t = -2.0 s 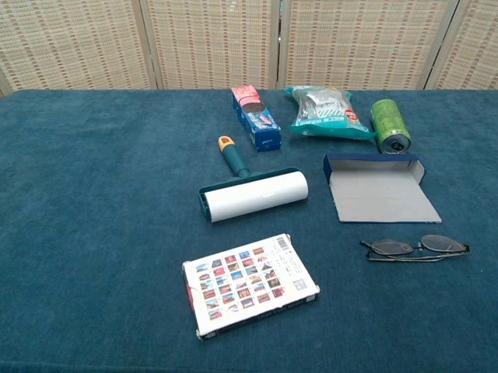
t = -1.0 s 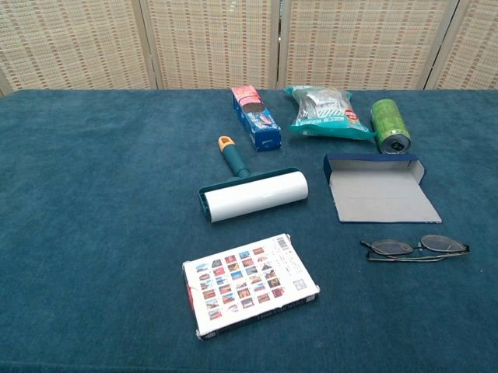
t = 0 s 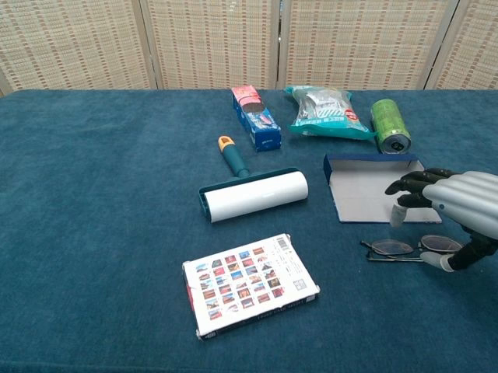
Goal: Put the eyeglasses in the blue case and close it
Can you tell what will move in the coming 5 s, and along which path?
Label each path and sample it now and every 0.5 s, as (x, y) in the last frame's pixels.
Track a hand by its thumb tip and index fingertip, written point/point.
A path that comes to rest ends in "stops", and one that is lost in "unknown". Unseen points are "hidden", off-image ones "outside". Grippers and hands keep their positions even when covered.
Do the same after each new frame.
thin-framed eyeglasses: (416, 248) (412, 246) (410, 244) (416, 222) (399, 172) (390, 180) (382, 194) (378, 192) (373, 187) (375, 177) (370, 173)
five-fingered robot hand: (423, 256)/(395, 224) (406, 255)/(386, 235) (407, 249)/(388, 240) (416, 222)/(407, 220) (403, 173)/(395, 166) (403, 188)/(372, 157) (389, 183)/(362, 126) (397, 196)/(365, 134) (372, 188)/(344, 132) (368, 176)/(346, 123) (363, 172)/(341, 119)

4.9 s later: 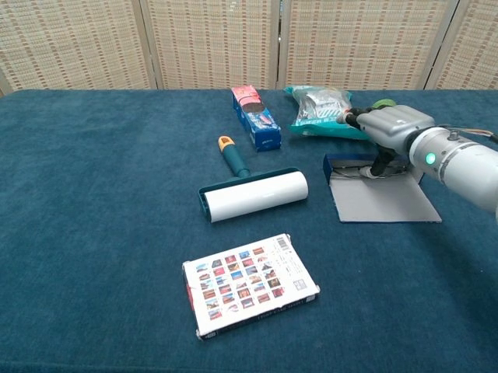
five-fingered robot hand: (362, 171)/(339, 120) (368, 175)/(346, 118) (398, 179)/(369, 122) (361, 176)/(332, 122) (361, 176)/(334, 121) (370, 176)/(342, 122) (365, 183)/(335, 118) (388, 192)/(356, 117) (414, 214)/(377, 136) (418, 226)/(380, 150) (413, 224)/(376, 148)

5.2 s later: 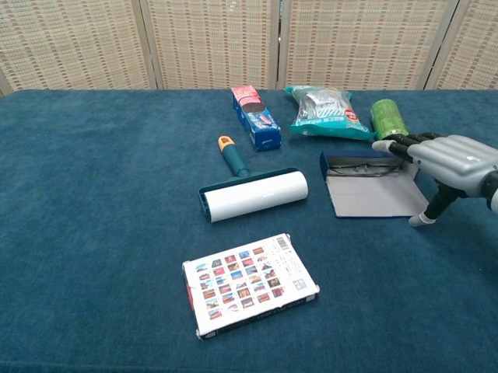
thin-framed eyeglasses: (365, 170) (355, 161) (352, 157) (353, 157) (354, 159) (361, 174) (381, 201) (374, 183) hidden hidden hidden
blue glasses case: (375, 184) (364, 168) (358, 158) (359, 158) (359, 159) (368, 173) (389, 198) (380, 178) (382, 172) (383, 165) (381, 164)
five-fingered robot hand: (411, 222)/(374, 145) (396, 196)/(364, 129) (380, 178)/(358, 133) (367, 175)/(359, 159) (368, 177)/(370, 168) (382, 191)/(385, 183) (417, 215)/(419, 207) (399, 193)/(402, 185) (395, 173)/(399, 166) (393, 157)/(388, 141) (391, 148)/(369, 108)

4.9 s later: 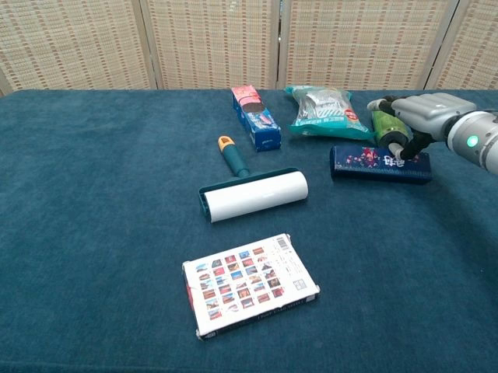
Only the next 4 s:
five-fingered robot hand: (391, 147)/(370, 106) (390, 151)/(366, 116) (390, 151)/(366, 106) (398, 175)/(368, 117) (383, 183)/(361, 145) (376, 179)/(358, 143) (390, 176)/(360, 112) (438, 153)/(413, 78) outside

